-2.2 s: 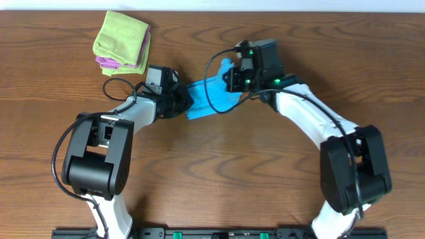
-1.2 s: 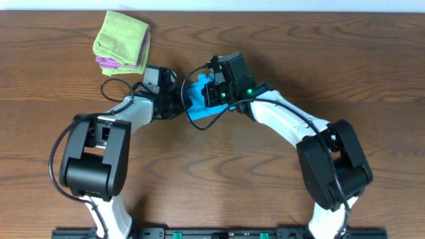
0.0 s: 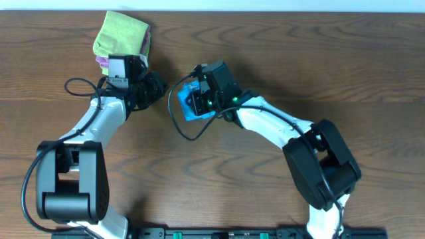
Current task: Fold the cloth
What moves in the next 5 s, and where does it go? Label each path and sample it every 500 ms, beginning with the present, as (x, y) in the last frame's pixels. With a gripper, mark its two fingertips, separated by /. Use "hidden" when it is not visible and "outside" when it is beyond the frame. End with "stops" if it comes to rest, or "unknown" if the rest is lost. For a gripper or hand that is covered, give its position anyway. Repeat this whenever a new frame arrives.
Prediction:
blue cloth: (202, 100) (201, 102) (201, 102) (202, 102) (202, 102) (202, 102) (205, 100) (212, 93) (216, 88) (215, 79) (211, 56)
robot's left gripper: (167, 86)/(167, 86) (161, 85)/(162, 84) (160, 104)/(172, 93) (161, 115)/(174, 102) (169, 130)/(181, 114) (177, 125)/(191, 108) (182, 121)/(195, 104) (199, 112)/(204, 105) (205, 108)/(208, 104) (206, 100)/(206, 100) (209, 60)/(209, 60)
robot's right gripper: (185, 102)/(193, 99) (171, 96)/(188, 91) (208, 89)/(234, 85) (281, 96)/(308, 93) (290, 139)/(318, 137) stops

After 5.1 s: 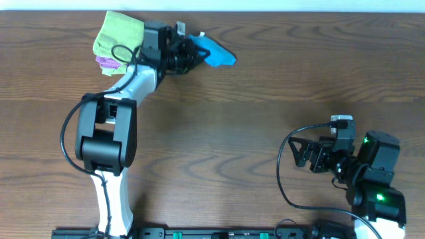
blue cloth: (211, 51) (193, 25) (152, 5) (131, 3) (128, 11) (126, 21) (125, 28) (124, 35) stops
robot's left gripper: (208, 53)/(209, 53) (195, 22)/(195, 21) outside (125, 1)/(126, 0) (124, 11)/(125, 11) (122, 30)/(123, 29) (122, 41)/(123, 41) (120, 55)/(122, 54) (109, 53)/(116, 46) (107, 56)/(121, 43) (94, 54)/(109, 40)

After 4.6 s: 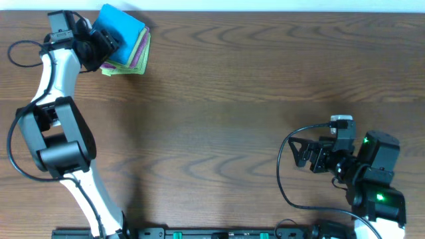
robot's left gripper: (105, 55)/(119, 42) (92, 52)/(107, 38) (97, 27)/(98, 27) (118, 16)/(118, 15) (116, 21)/(117, 21) (116, 29)/(117, 29) (116, 23)/(117, 23) (107, 24)/(117, 19) (91, 48)/(121, 38) (88, 55)/(99, 51) (78, 87)/(112, 76)

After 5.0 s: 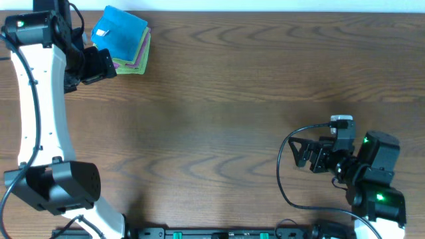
robot's left gripper: (78, 87)/(112, 76) (74, 73)/(111, 62) (90, 109)/(125, 102) (107, 154)/(140, 152) (108, 166)/(141, 167) (109, 169)/(141, 171) stops
robot's right gripper: (291, 139)/(318, 138) (291, 139)/(318, 138) (290, 139)/(318, 138) (290, 139)/(318, 139) (290, 139)/(318, 139) (290, 139)/(318, 139) (290, 139)/(318, 139) (290, 139)/(318, 139) (295, 138)/(325, 138) (298, 145)/(332, 143) (288, 152)/(321, 147)

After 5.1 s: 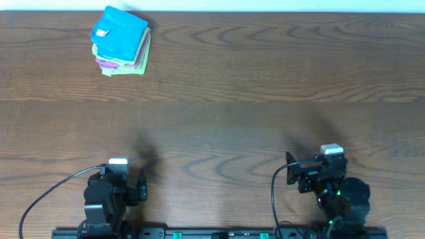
robot's right gripper: (288, 153)/(321, 148) (287, 155)/(320, 148) (286, 166)/(319, 161) (286, 168)/(318, 162) (287, 167)/(320, 163) (292, 165)/(325, 163) stops

